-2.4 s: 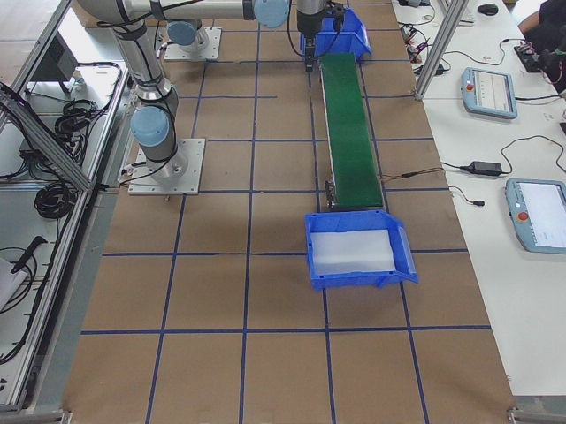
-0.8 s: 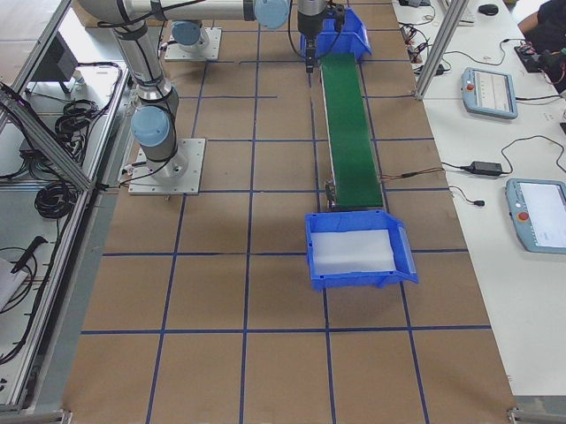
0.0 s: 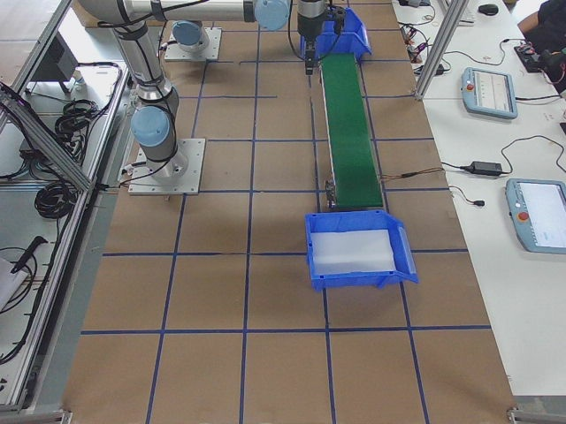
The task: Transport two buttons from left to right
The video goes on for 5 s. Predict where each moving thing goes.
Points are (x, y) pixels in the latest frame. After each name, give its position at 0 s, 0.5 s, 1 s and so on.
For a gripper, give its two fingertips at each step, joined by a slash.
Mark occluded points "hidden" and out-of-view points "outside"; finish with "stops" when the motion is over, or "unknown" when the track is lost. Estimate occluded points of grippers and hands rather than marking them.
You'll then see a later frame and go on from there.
left gripper: (310, 75)/(310, 68) (308, 76)/(308, 69) (308, 77)/(308, 70) (307, 78)/(307, 71) (307, 79)/(307, 72) (307, 79)/(307, 72) (308, 79)/(308, 72) (308, 80)/(308, 73) (309, 83)/(310, 76) (315, 89)/(317, 82) (327, 103)/(330, 95)
right gripper: (318, 32)/(318, 26) (318, 32)/(318, 26) (319, 31)/(319, 26) (321, 30)/(321, 24) (322, 29)/(322, 24) (329, 36)/(329, 31) (335, 43)/(335, 38) (339, 54)/(339, 48) (340, 62)/(340, 57) (339, 60)/(339, 55) (339, 48)/(339, 42)

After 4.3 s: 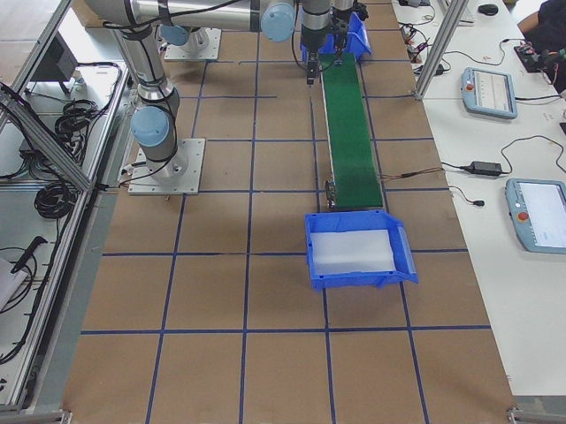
left gripper: (310, 85)/(312, 78) (323, 98)/(325, 90) (336, 112)/(338, 103) (343, 124)/(348, 115) (344, 132)/(355, 126) (338, 137)/(360, 133) (334, 140)/(363, 138) stops
right gripper: (339, 64)/(339, 59) (339, 52)/(339, 47) (339, 40)/(339, 34) (338, 32)/(338, 26) (338, 28)/(338, 23) (337, 29)/(337, 24) (336, 30)/(336, 25) (335, 32)/(335, 26) (336, 32)/(336, 27) (336, 32)/(336, 27) (334, 23)/(334, 18)

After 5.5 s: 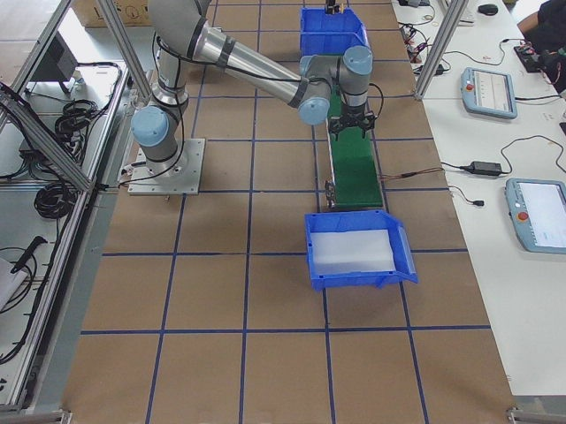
yellow push button: (333, 9) (334, 27) hidden hidden hidden hidden hidden hidden hidden hidden hidden
right gripper: (331, 12)/(331, 8) (332, 30)/(332, 25) (333, 40)/(333, 36) (334, 50)/(334, 46) (335, 54)/(335, 49) (333, 48)/(333, 42) outside outside outside outside outside

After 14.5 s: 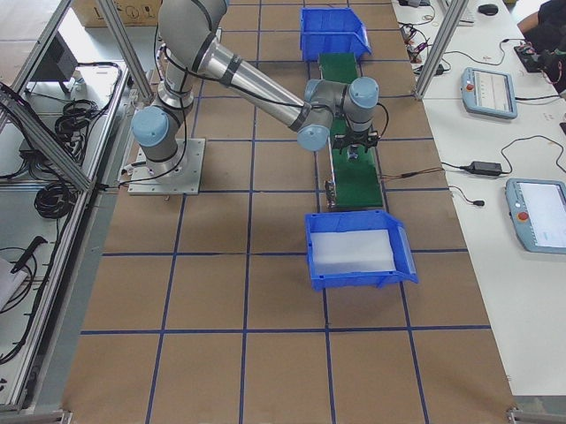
red push button: (353, 151) (353, 152) (353, 154) (355, 169) (361, 198) (366, 227) (358, 238) (350, 249) stops
yellow push button: hidden hidden hidden (345, 119) (346, 121) (347, 123) (347, 125) (347, 127) hidden hidden (348, 133)
left gripper: (341, 154)/(366, 152) (343, 154)/(363, 153) (346, 154)/(361, 153) (350, 169)/(362, 168) (354, 198)/(367, 197) (359, 228)/(373, 227) (351, 239)/(365, 239) (343, 251)/(357, 250) (344, 232)/(368, 230) (346, 194)/(378, 195) (348, 139)/(374, 148)

